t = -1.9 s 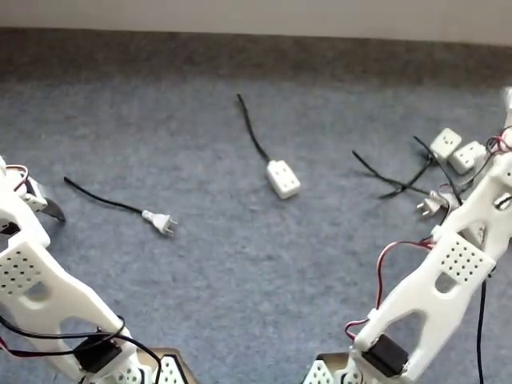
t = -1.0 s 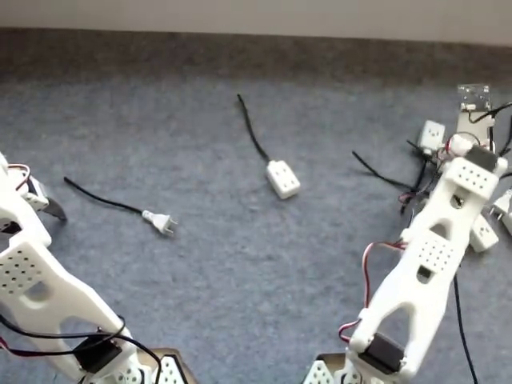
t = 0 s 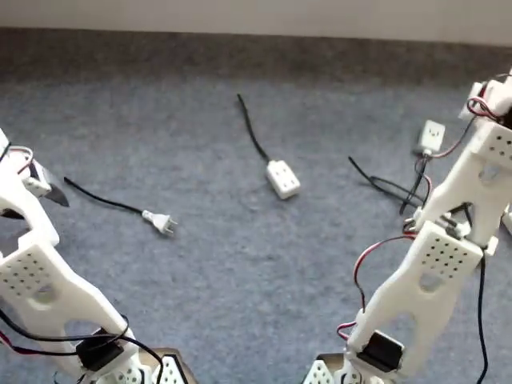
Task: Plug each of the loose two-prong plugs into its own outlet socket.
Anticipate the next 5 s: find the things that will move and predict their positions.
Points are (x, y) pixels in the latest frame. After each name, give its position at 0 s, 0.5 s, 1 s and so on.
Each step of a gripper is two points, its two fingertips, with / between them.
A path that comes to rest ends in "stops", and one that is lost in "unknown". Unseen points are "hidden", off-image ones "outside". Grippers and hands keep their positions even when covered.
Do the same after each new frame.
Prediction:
white plug with black cord: (138, 211) (138, 211) (138, 211) (138, 211) (136, 212) (131, 213) (109, 212) (64, 212) (27, 220) stops
left gripper: (32, 224)/(69, 206) (102, 210)/(144, 203) (143, 218)/(182, 208) (148, 224)/(185, 205) (147, 229)/(181, 210) (145, 233)/(169, 221) (124, 234)/(140, 227) (72, 239)/(87, 235) (25, 252)/(40, 249) (23, 262)/(44, 258) (20, 267)/(54, 261)
right gripper: (477, 148)/(502, 156) (376, 156)/(416, 164) (355, 193)/(391, 198) (349, 205)/(383, 208) stops

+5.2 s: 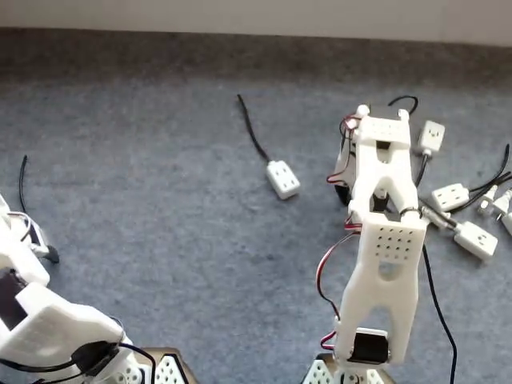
left gripper: (19, 270)/(58, 262) (24, 261)/(66, 250) (16, 251)/(56, 238) (14, 254)/(52, 241) (12, 257)/(49, 243) (6, 263)/(38, 250) (2, 261)/(32, 248) (1, 258)/(24, 244) (1, 259)/(23, 245) (2, 263)/(27, 251) (2, 264)/(26, 254)

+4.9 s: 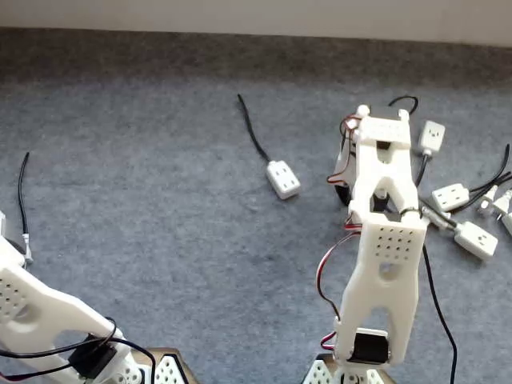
white plug with black cord: (26, 221) (26, 221) (26, 221) (31, 220) (34, 218) (36, 216) (39, 214) (45, 212) (42, 213) (37, 214) (34, 216)
left gripper: (2, 264)/(25, 254) (2, 265)/(26, 257) (2, 268)/(24, 263) (8, 268)/(33, 262) (12, 266)/(36, 259) (14, 262)/(38, 256) (21, 259)/(53, 251) (29, 253)/(55, 247) (27, 251)/(47, 246) (23, 252)/(40, 248) (20, 254)/(35, 250)

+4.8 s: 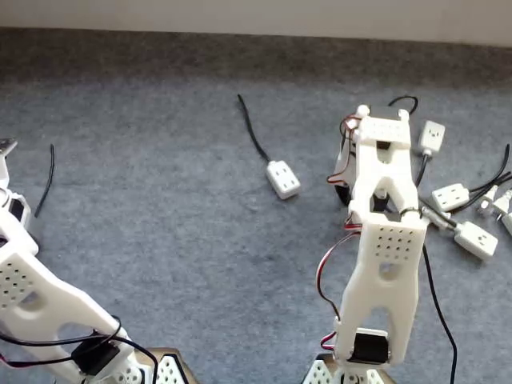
white plug with black cord: (37, 215) (30, 218) (33, 220) (68, 223) (104, 226) (90, 219) (76, 222) (67, 233) (78, 249) (82, 252) (82, 252)
left gripper: (22, 252)/(38, 248) (16, 256)/(30, 254) (14, 259)/(28, 257) (46, 257)/(60, 256) (77, 255)/(91, 255) (70, 246)/(83, 247) (53, 250)/(66, 251) (43, 260)/(56, 262) (43, 269)/(62, 268) (44, 277)/(64, 276) (45, 285)/(63, 285)

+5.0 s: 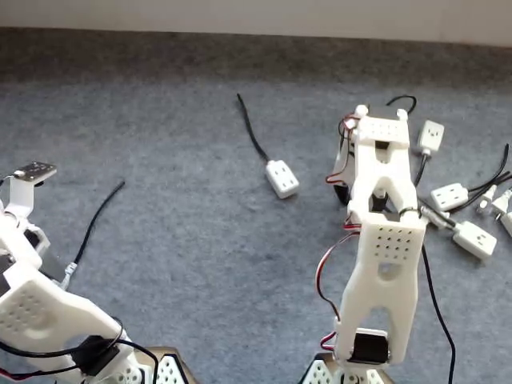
white plug with black cord: (82, 252) (82, 253) (82, 255) (80, 257) (83, 258) (84, 259) (90, 264) (91, 262) (101, 216) (128, 158) (168, 79)
left gripper: (45, 285)/(63, 285) (46, 287)/(64, 287) (47, 289)/(64, 290) (48, 293)/(63, 294) (50, 294)/(64, 296) (50, 294)/(65, 296) (56, 294)/(69, 299) (61, 289)/(74, 294) (72, 238)/(85, 243) (104, 194)/(116, 197) (155, 129)/(168, 129)

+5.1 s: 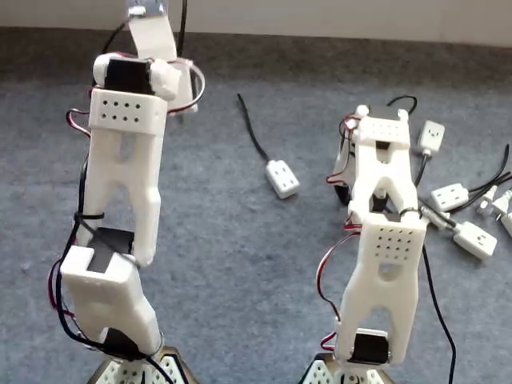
white plug with black cord: (180, 56) (159, 4) (108, 6) (128, 69) (135, 109) (134, 128) (136, 130) (131, 127) (146, 128) (198, 139) (218, 149)
left gripper: (172, 109)/(185, 109) (168, 26)/(184, 18) (104, 24)/(126, 14) (137, 107)/(157, 101) (159, 139)/(177, 132) (171, 148)/(192, 142) (179, 147)/(202, 142) (178, 147)/(200, 141) (190, 152)/(211, 147) (230, 172)/(250, 169) (246, 184)/(265, 182)
right gripper: (346, 206)/(379, 209) (346, 206)/(379, 209) (346, 206)/(379, 209) (346, 206)/(379, 209) (346, 206)/(379, 209) (307, 196)/(328, 198) (285, 164)/(298, 164) (287, 135)/(299, 132) (274, 157)/(280, 152) (262, 164)/(269, 161) (264, 165)/(270, 162)

